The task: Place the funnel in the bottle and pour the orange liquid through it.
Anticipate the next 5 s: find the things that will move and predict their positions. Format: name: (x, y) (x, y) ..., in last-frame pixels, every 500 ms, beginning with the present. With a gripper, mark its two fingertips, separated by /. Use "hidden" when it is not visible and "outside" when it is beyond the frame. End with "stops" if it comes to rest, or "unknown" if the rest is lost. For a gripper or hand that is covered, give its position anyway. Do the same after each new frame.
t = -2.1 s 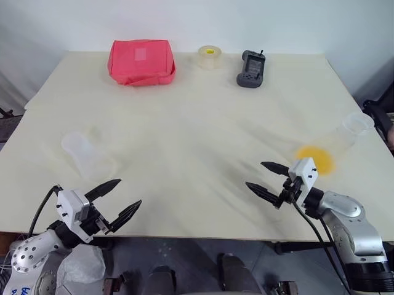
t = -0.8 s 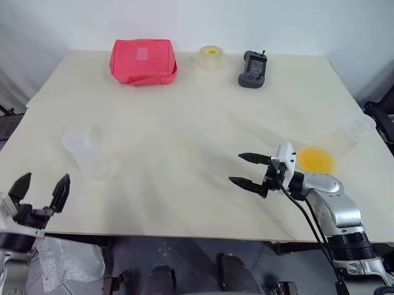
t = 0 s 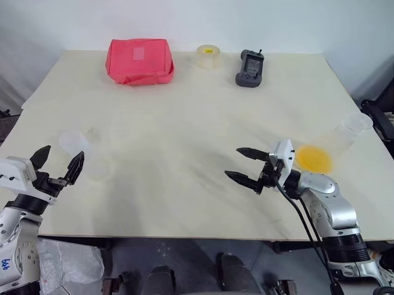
translucent conical flask: (90, 157) (90, 157) (89, 156) (151, 132) (194, 137) (200, 143) (200, 143) (202, 143) (203, 143) (202, 143) (200, 143)
left gripper: (50, 146)/(83, 151) (63, 143)/(93, 148) (80, 141)/(97, 145) (147, 114)/(161, 124) (193, 119)/(204, 132) (196, 124)/(209, 145) (155, 120)/(172, 140) (99, 134)/(122, 144) (43, 147)/(73, 149) (52, 139)/(80, 141) (70, 135)/(88, 137)
right gripper: (224, 171)/(236, 149) (224, 170)/(236, 149) (225, 168)/(238, 147) (235, 176)/(247, 153) (236, 180)/(247, 156) (235, 179)/(247, 156) (236, 181)/(247, 155) (233, 179)/(243, 154) (229, 177)/(238, 152) (224, 183)/(231, 154) (219, 183)/(225, 149)

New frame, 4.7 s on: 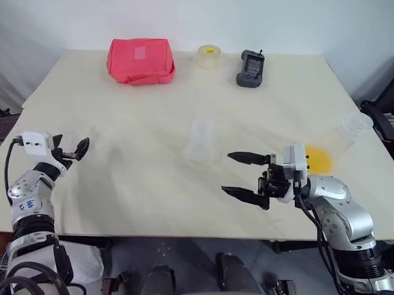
clear plastic funnel: (81, 134) (81, 134) (82, 128) (81, 116) (92, 104) (123, 92) (157, 93) (184, 103) (196, 107) (201, 114) (203, 117)
left gripper: (63, 135)/(89, 138) (74, 135)/(88, 136) (76, 129)/(81, 131) (73, 119)/(75, 121) (84, 108)/(87, 111) (114, 98)/(117, 101) (146, 97)/(147, 100) (171, 103)/(172, 106) (183, 107)/(184, 110) (193, 101)/(189, 122) (174, 89)/(178, 121)
right gripper: (221, 187)/(227, 155) (217, 180)/(224, 146) (219, 177)/(225, 142) (221, 174)/(227, 139) (224, 169)/(231, 136) (232, 165)/(242, 136) (236, 163)/(250, 138) (235, 165)/(251, 141) (235, 166)/(252, 142) (235, 165)/(253, 141) (240, 157)/(261, 136)

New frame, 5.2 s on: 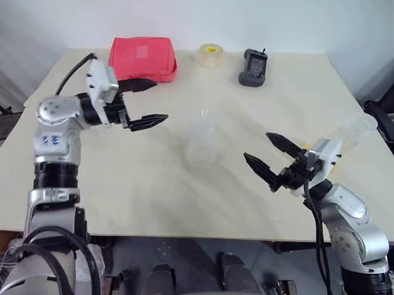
translucent conical flask: (200, 143) (200, 143) (200, 143) (200, 143) (200, 143) (200, 143) (199, 143) (196, 143) (191, 143) stops
clear plastic funnel: (203, 117) (203, 117) (203, 117) (203, 117) (203, 117) (203, 117) (202, 117) (197, 117) (192, 117) stops
large clear plastic bottle: (337, 144) (337, 144) (334, 143) (334, 143) (334, 143) (334, 143) (315, 131) (253, 94) (225, 88) (230, 76) (230, 75)
left gripper: (158, 84)/(169, 116) (135, 130)/(148, 151) (145, 140)/(155, 163) (147, 137)/(156, 161) (147, 134)/(157, 158) (148, 132)/(158, 157) (147, 132)/(158, 156) (149, 125)/(159, 151) (150, 132)/(154, 160) (154, 131)/(159, 159) (155, 129)/(160, 157)
right gripper: (244, 153)/(266, 133) (275, 163)/(303, 150) (306, 163)/(341, 158) (324, 136)/(361, 136) (326, 130)/(362, 132) (327, 121)/(361, 125) (312, 112)/(341, 115) (238, 87)/(265, 83) (199, 104)/(206, 73) (204, 100)/(206, 68) (203, 106)/(201, 76)

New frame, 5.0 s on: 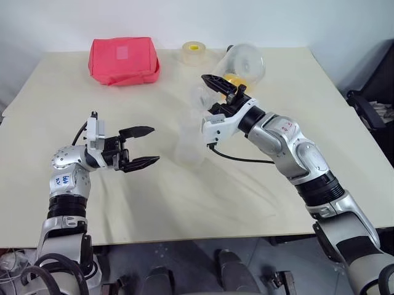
large clear plastic bottle: (230, 75) (225, 68) (221, 67) (218, 65) (214, 64) (211, 59) (214, 64) (226, 87) (248, 114) (258, 122) (260, 122)
left gripper: (155, 129)/(160, 157) (155, 128)/(161, 156) (156, 128)/(161, 156) (156, 128)/(162, 156) (156, 127)/(162, 155) (156, 127)/(162, 155) (156, 126)/(162, 154) (154, 125)/(163, 150) (151, 122)/(163, 143) (144, 118)/(160, 136) (144, 119)/(159, 138)
right gripper: (203, 106)/(201, 76) (198, 101)/(194, 72) (194, 101)/(189, 75) (191, 101)/(185, 78) (188, 102)/(181, 81) (187, 100)/(179, 80) (190, 101)/(183, 79) (208, 103)/(214, 84) (239, 100)/(267, 95) (241, 94)/(271, 86) (243, 74)/(274, 60)

